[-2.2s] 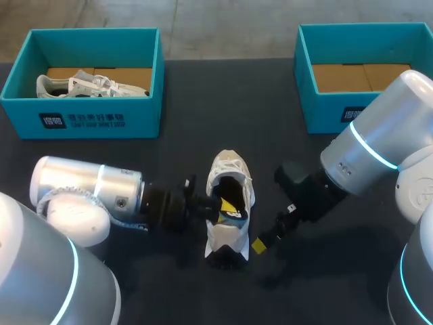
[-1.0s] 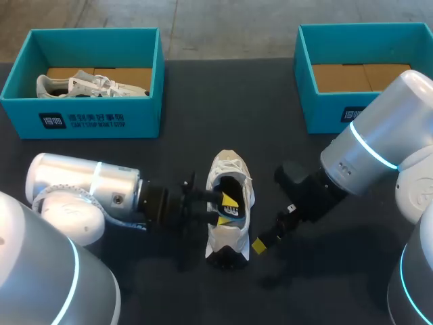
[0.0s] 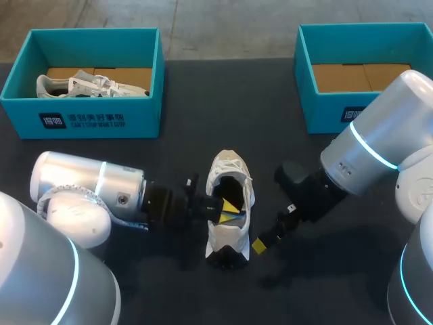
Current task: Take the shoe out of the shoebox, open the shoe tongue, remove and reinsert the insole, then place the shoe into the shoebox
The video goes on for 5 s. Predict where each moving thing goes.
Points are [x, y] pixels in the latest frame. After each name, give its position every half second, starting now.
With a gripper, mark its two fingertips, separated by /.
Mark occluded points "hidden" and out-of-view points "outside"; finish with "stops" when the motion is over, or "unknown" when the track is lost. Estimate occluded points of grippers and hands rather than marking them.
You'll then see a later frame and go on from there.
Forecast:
robot's left gripper: [236, 212]/[236, 214] [239, 210]/[238, 214] [238, 207]/[233, 221] [233, 214]/[232, 216] [235, 213]/[234, 215] [238, 208]/[234, 218] [233, 207]/[229, 219] [225, 214]/[223, 219] [229, 216]/[229, 217] [234, 208]/[227, 221] [226, 208]/[220, 221]

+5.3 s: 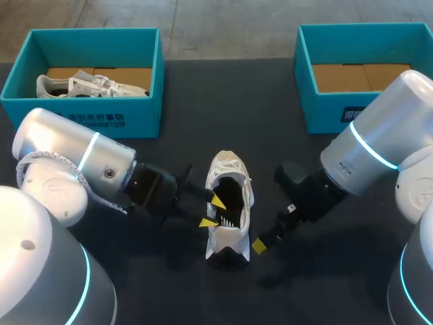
robot's left gripper: [224, 209]/[217, 221] [218, 205]/[210, 217] [211, 197]/[201, 207] [208, 191]/[207, 191] [208, 183]/[207, 183] [208, 186]/[207, 186] [217, 199]/[216, 199] [221, 210]/[220, 210] [218, 220]/[218, 220] [219, 229]/[219, 229] [220, 238]/[220, 238]
robot's right gripper: [257, 250]/[276, 236] [257, 250]/[276, 236] [257, 250]/[276, 236] [257, 250]/[276, 236] [257, 250]/[276, 236] [260, 247]/[278, 232] [287, 239]/[301, 220] [322, 228]/[331, 208] [331, 226]/[338, 206] stops

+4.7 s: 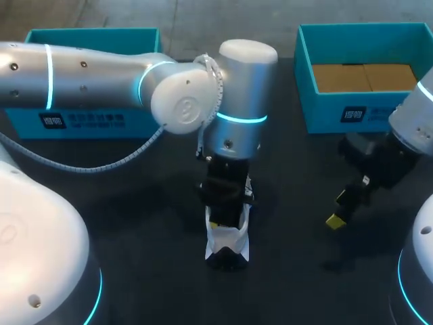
robot's left gripper: [218, 234]/[218, 234] [222, 238]/[222, 238] [228, 231]/[227, 231] [226, 244]/[226, 244] [231, 240]/[231, 240] [227, 220]/[227, 220] [218, 230]/[217, 230] [225, 237]/[224, 237] [231, 220]/[230, 220] [227, 210]/[226, 210] [235, 210]/[222, 209]

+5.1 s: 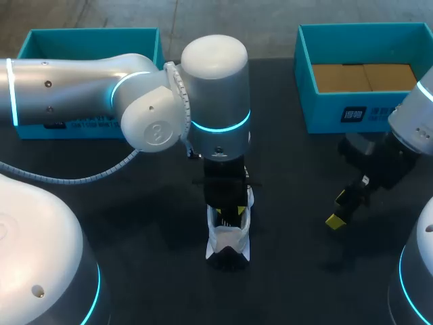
robot's left gripper: [237, 210]/[222, 209] [238, 205]/[214, 206] [244, 203]/[207, 205] [241, 200]/[204, 202] [241, 189]/[204, 192] [244, 175]/[208, 179] [237, 162]/[208, 166] [228, 158]/[211, 160] [230, 163]/[218, 164] [232, 178]/[221, 179] [233, 191]/[223, 192]

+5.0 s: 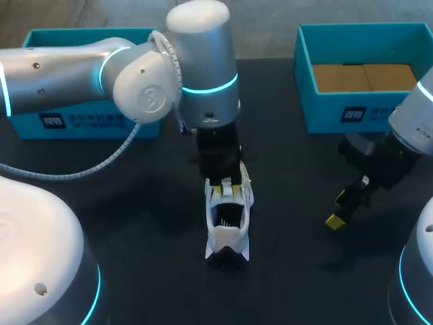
robot's left gripper: [233, 191]/[223, 192] [229, 194]/[219, 194] [238, 185]/[227, 186] [234, 173]/[203, 184] [243, 178]/[205, 194] [243, 186]/[210, 208] [234, 207]/[215, 239] [222, 210]/[220, 246] [227, 219]/[223, 253] [230, 233]/[226, 265] [229, 240]/[227, 273]

